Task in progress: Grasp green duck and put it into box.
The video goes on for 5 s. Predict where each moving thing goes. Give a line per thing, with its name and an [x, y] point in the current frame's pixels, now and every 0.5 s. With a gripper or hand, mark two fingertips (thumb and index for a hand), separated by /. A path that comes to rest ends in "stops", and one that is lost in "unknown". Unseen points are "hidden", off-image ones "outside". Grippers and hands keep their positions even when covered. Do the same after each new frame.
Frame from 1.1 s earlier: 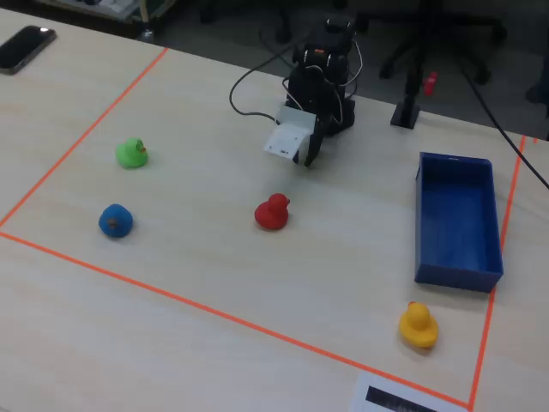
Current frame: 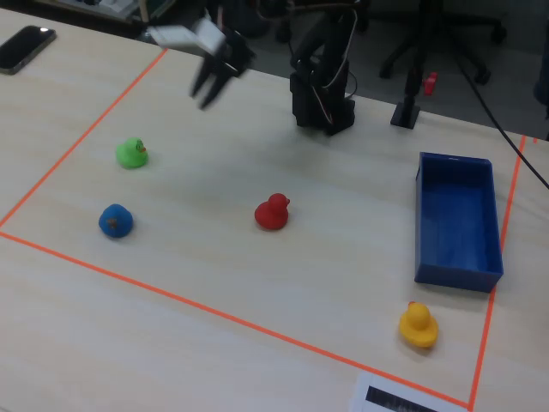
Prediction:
green rubber duck: [132, 154] [132, 154] [132, 154] [132, 154] [133, 154] [140, 144] [148, 133] [243, 140] [397, 159] [453, 177] [461, 201]
black robot gripper: [202, 109]/[192, 97] [178, 122]/[171, 107] [154, 136]/[150, 118] [130, 149]/[130, 128] [127, 156]/[126, 135] [135, 150]/[134, 132] [145, 141]/[145, 126] [245, 146]/[239, 137] [404, 161]/[389, 159] [462, 178]/[443, 178] [430, 175]/[401, 178]
human hand: outside outside outside [535, 171]/[546, 185] [528, 183]/[535, 197] outside outside outside outside outside outside

